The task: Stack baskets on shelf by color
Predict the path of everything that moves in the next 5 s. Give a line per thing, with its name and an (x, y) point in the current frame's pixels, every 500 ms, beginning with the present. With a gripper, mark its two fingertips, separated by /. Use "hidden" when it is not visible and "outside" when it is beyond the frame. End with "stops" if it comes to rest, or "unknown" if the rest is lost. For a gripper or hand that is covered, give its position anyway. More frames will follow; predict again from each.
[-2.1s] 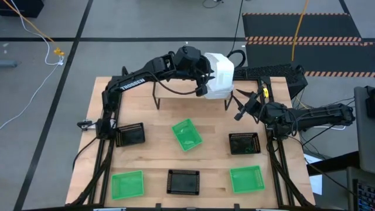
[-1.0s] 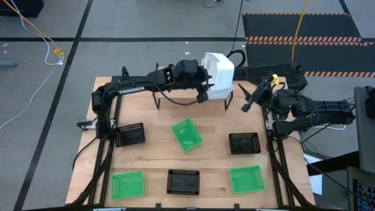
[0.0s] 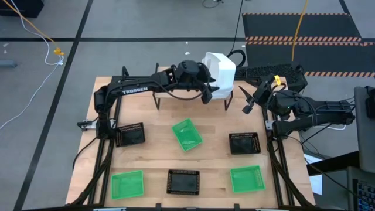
white plastic basket: (219, 73) (220, 66) (220, 59) (217, 67) stops
green plastic basket: (187, 135) (187, 135) (187, 135) (187, 135) (187, 135) (187, 135) (187, 135) (187, 135) (187, 135) (179, 117) (177, 96)
robot's left gripper: (216, 80)/(219, 87) (217, 81)/(217, 81) (211, 74)/(211, 74) (209, 74)/(209, 74) (210, 76)/(211, 80) (201, 82)/(202, 88) (179, 100)/(181, 105) (163, 108)/(165, 112) (164, 107)/(166, 111) (155, 104)/(157, 108) (148, 106)/(151, 110)
robot's right gripper: (240, 86)/(244, 80) (240, 86)/(244, 80) (240, 86)/(244, 81) (240, 86)/(244, 80) (240, 86)/(244, 81) (235, 95)/(238, 89) (212, 130)/(212, 124) (197, 149)/(196, 144) (196, 148)/(194, 142) (185, 133)/(185, 133) (183, 82)/(183, 82)

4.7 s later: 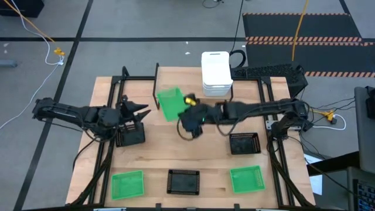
green plastic basket: (173, 104) (180, 91) (187, 77) (191, 77) stops
robot's left gripper: (149, 105)/(151, 110) (149, 107)/(152, 111) (149, 107)/(152, 111) (149, 107)/(152, 111) (150, 107)/(153, 111) (161, 107)/(164, 112) (164, 101)/(167, 106) (166, 95)/(169, 100) (165, 86)/(167, 92) (164, 82)/(167, 88) (168, 81)/(170, 86)
robot's right gripper: (178, 112)/(178, 112) (186, 79)/(186, 79) (188, 85)/(188, 85) (192, 88)/(192, 85) (218, 118)/(218, 111) (236, 172)/(234, 166) (247, 169)/(246, 166) (235, 171)/(236, 169) (214, 166)/(215, 165) (228, 170)/(231, 169) (234, 177)/(238, 175)

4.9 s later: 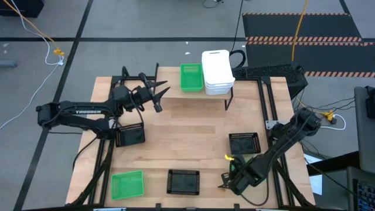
green plastic basket: (249, 172) (251, 175) (212, 144) (194, 81) (190, 59) (191, 66) (191, 72) stops
robot's left gripper: (168, 81)/(170, 87) (168, 80)/(171, 86) (169, 82)/(172, 87) (162, 83)/(165, 87) (161, 88)/(164, 93) (161, 94)/(163, 98) (160, 94)/(163, 98) (160, 93)/(162, 97) (172, 82)/(174, 88) (190, 78)/(190, 84) (189, 78)/(189, 83)
robot's right gripper: (233, 177)/(237, 176) (235, 182)/(235, 182) (207, 155)/(207, 155) (192, 93)/(192, 93) (188, 72)/(188, 72) (191, 82)/(191, 82) (191, 86)/(191, 80) (185, 83)/(186, 78) (203, 98)/(203, 94) (213, 122)/(213, 119) (215, 122)/(215, 119)

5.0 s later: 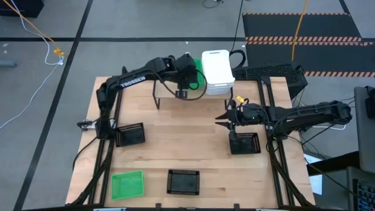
green plastic basket: (192, 73) (192, 74) (188, 66) (191, 70) (187, 72) (186, 72) (185, 73) (187, 76) (190, 77) stops
robot's left gripper: (189, 78)/(189, 83) (189, 80)/(189, 82) (189, 76)/(189, 76) (190, 77)/(190, 79) (187, 79)/(187, 81) (190, 82)/(190, 84) (189, 80)/(190, 89) (190, 88)/(188, 96) (188, 91)/(187, 94) (190, 88)/(189, 89) (190, 88)/(190, 90)

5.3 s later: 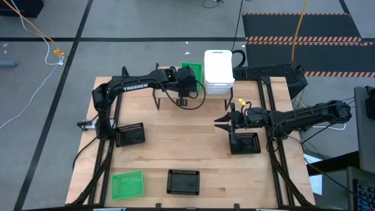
robot's left gripper: (190, 87)/(190, 91) (196, 82)/(196, 88) (190, 74)/(191, 82) (189, 74)/(190, 83) (189, 77)/(189, 85) (195, 87)/(195, 95) (190, 83)/(191, 91) (189, 81)/(189, 89) (178, 81)/(180, 91) (146, 137)/(151, 143) (141, 169)/(149, 171)
robot's right gripper: (214, 125)/(214, 121) (214, 125)/(214, 121) (214, 128)/(214, 124) (213, 135)/(212, 131) (210, 133)/(209, 129) (210, 133)/(209, 129) (210, 133)/(209, 129) (210, 133)/(209, 129) (210, 129)/(209, 125) (206, 129)/(206, 123) (208, 117)/(208, 111)

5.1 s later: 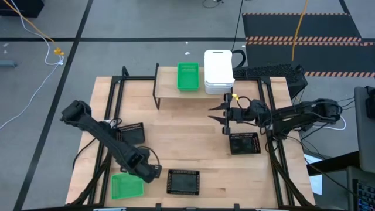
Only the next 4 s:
green plastic basket: (127, 185) (127, 185) (137, 184) (153, 167) (170, 139) (180, 127) stops
robot's left gripper: (142, 173)/(151, 175) (136, 182)/(145, 183) (150, 180)/(151, 181) (154, 165)/(155, 165) (179, 136)/(180, 136) (183, 136)/(185, 140) (169, 113)/(173, 120) (154, 106)/(157, 110) (152, 107)/(155, 110)
robot's right gripper: (208, 115)/(209, 109) (209, 109)/(209, 104) (208, 110)/(209, 104) (207, 111)/(208, 105) (204, 116)/(204, 109) (204, 122)/(203, 115) (194, 133)/(193, 126) (184, 141)/(183, 134) (186, 141)/(185, 139)

